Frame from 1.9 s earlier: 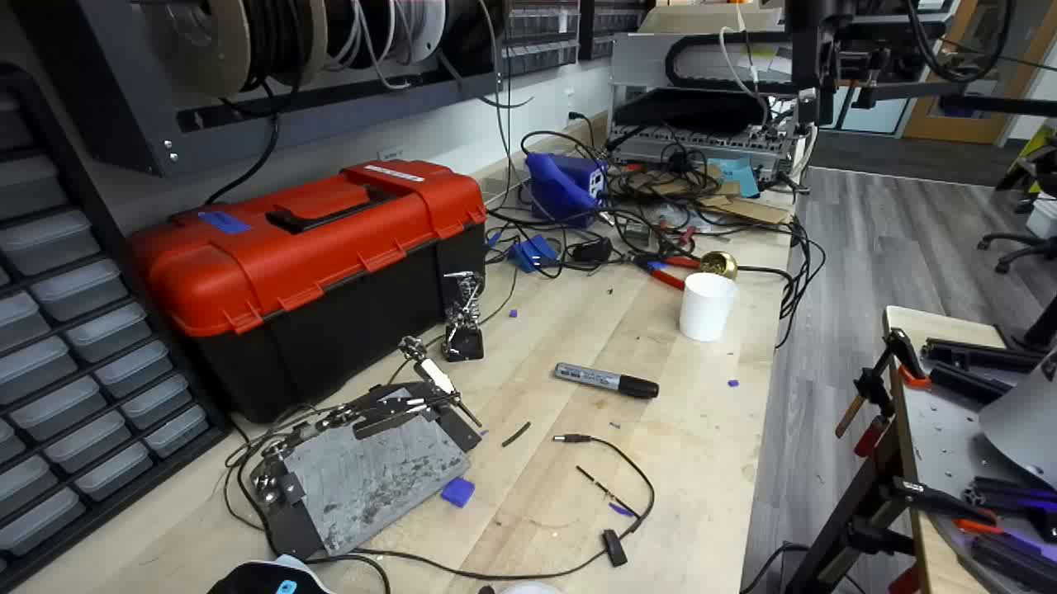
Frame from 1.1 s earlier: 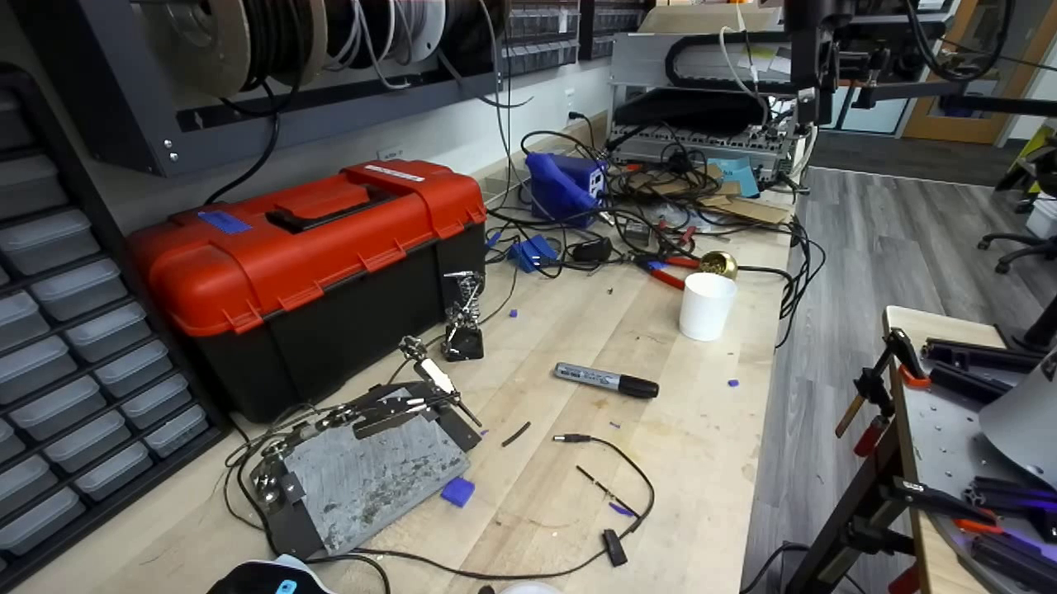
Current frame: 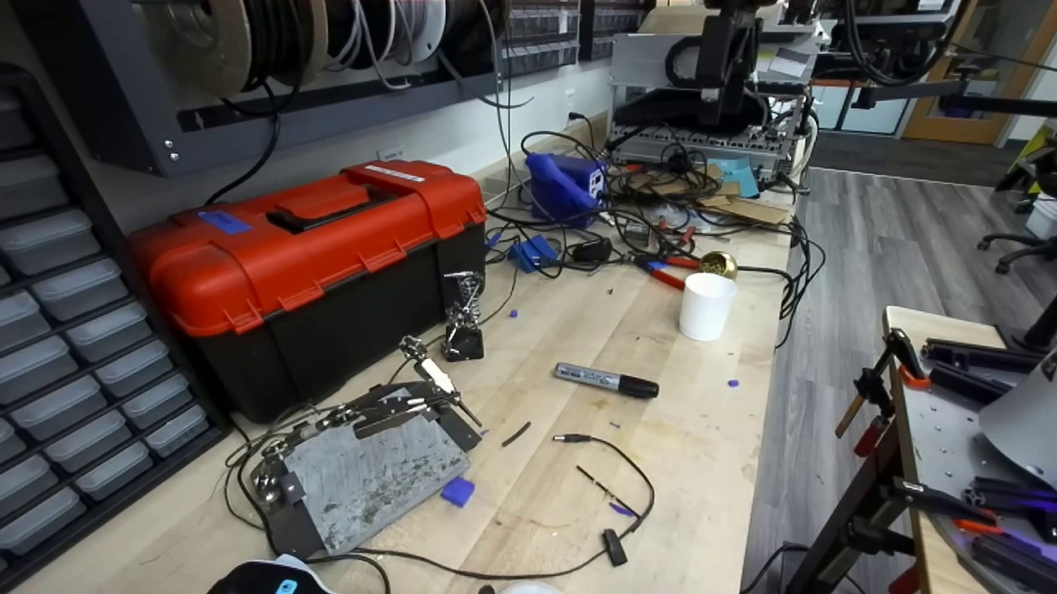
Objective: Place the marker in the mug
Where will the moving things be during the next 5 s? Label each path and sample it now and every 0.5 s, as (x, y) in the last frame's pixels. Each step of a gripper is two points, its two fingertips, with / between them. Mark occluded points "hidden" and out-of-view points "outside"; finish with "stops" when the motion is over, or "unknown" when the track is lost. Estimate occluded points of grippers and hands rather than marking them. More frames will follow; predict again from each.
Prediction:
gripper: (729, 113)/(709, 122) (714, 133)/(692, 151) (711, 140)/(691, 159) (678, 176)/(662, 201) (644, 211)/(629, 239) (603, 250)/(586, 282) (593, 300)/(576, 335) (594, 304)/(578, 340) (596, 316)/(581, 353) (596, 338)/(582, 377) (585, 353)/(573, 392)

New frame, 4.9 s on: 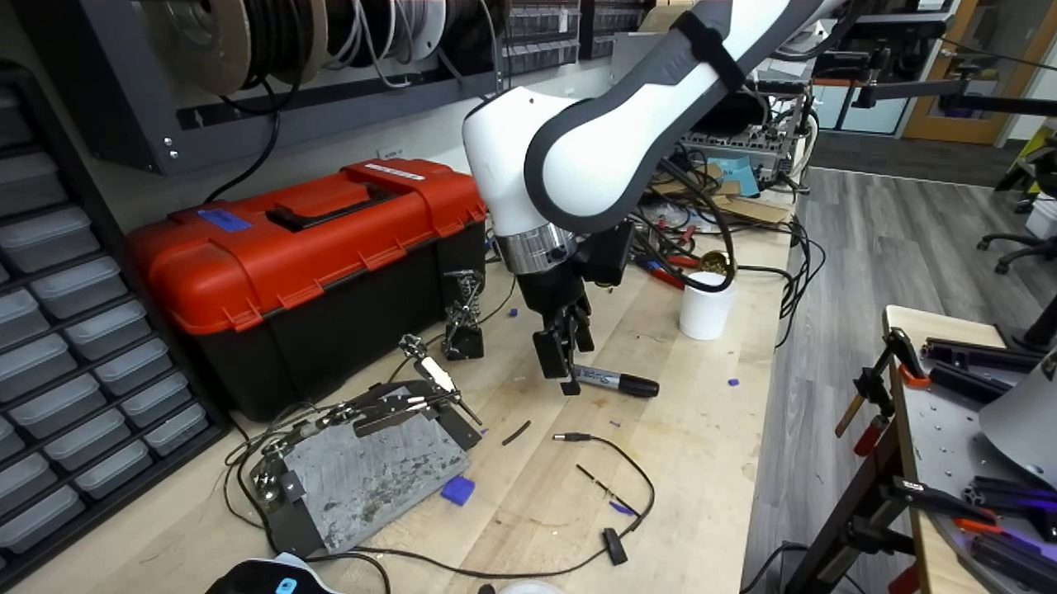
gray marker with black cap: (606, 380) (606, 379) (606, 378) (609, 370) (632, 323) (657, 294) (690, 266) (707, 237) (702, 232) (694, 237) (685, 249)
gripper: (587, 351)/(574, 391) (583, 366)/(574, 394) (576, 374)/(574, 381) (578, 368)/(576, 374) (601, 317)/(598, 323) (622, 280)/(619, 284) (657, 250)/(654, 253) (675, 217)/(671, 219) (675, 209)/(670, 212) (670, 214)/(665, 217) (664, 225)/(658, 228)

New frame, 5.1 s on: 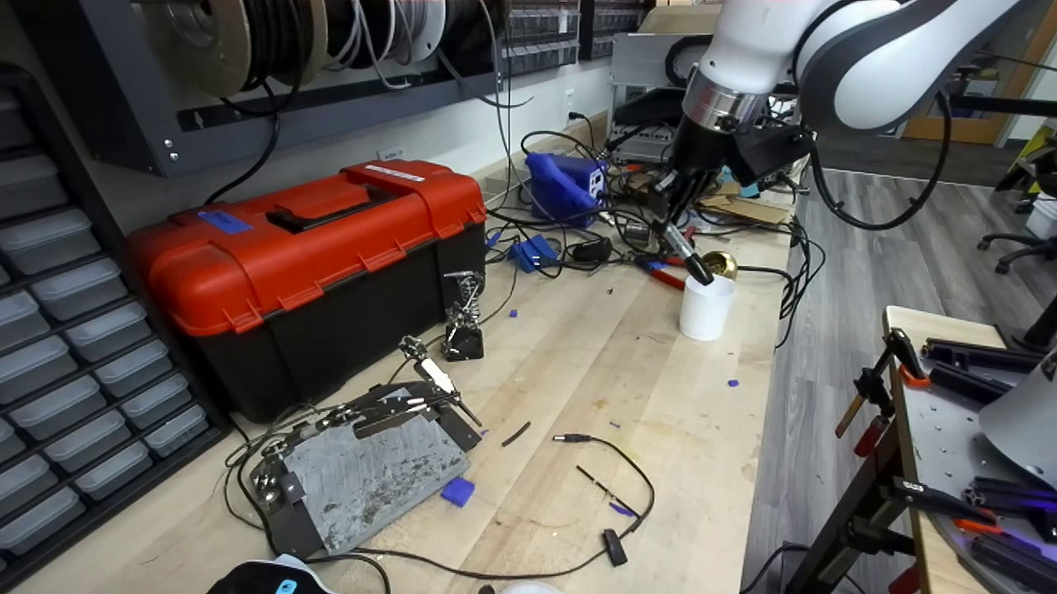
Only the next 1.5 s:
gray marker with black cap: (684, 251) (689, 263) (695, 276) (699, 284)
gripper: (664, 226)/(658, 229) (672, 247)/(664, 251) (680, 252)/(662, 261) (680, 252)/(662, 261)

